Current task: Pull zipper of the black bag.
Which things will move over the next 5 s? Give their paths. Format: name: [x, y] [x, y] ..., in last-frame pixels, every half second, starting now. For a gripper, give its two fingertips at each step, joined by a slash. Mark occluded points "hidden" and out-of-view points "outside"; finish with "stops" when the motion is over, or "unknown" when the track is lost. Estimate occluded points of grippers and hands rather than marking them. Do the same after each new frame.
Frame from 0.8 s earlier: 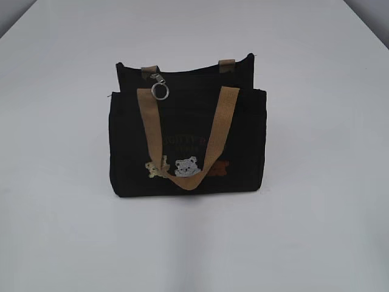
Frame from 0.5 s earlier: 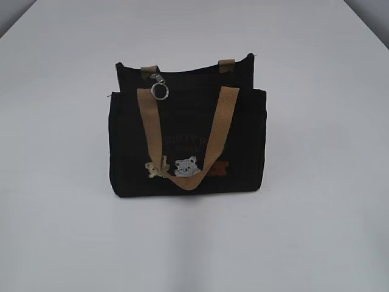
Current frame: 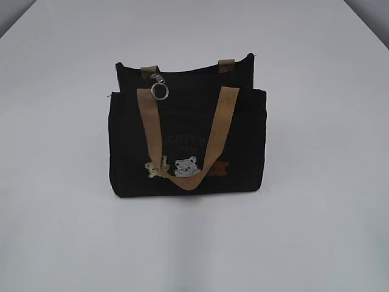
black tote bag: [188, 130] [188, 130] [188, 130] [196, 126] stops
metal ring zipper pull: [159, 87] [159, 87] [159, 87] [173, 81] [174, 80] [172, 81] [170, 81] [197, 84] [234, 86] [266, 89] [266, 89]
robot's left gripper: outside outside [91, 127]/[103, 141] [145, 130]/[147, 135] [149, 128]/[150, 129] [149, 128]/[150, 129] [148, 129]/[149, 130] [148, 130]/[149, 131] [150, 128]/[151, 130] [108, 133]/[122, 136] outside/[6, 146]
robot's right gripper: outside outside outside outside [268, 72]/[284, 69] [173, 56]/[188, 64] [166, 71]/[181, 79] [173, 76]/[174, 76] [272, 83]/[275, 83] [306, 98]/[329, 100] outside

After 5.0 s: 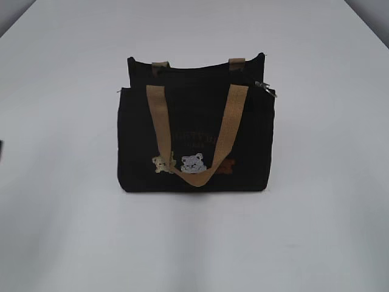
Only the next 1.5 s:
robot's left gripper: [7, 141]/[24, 143] outside stops

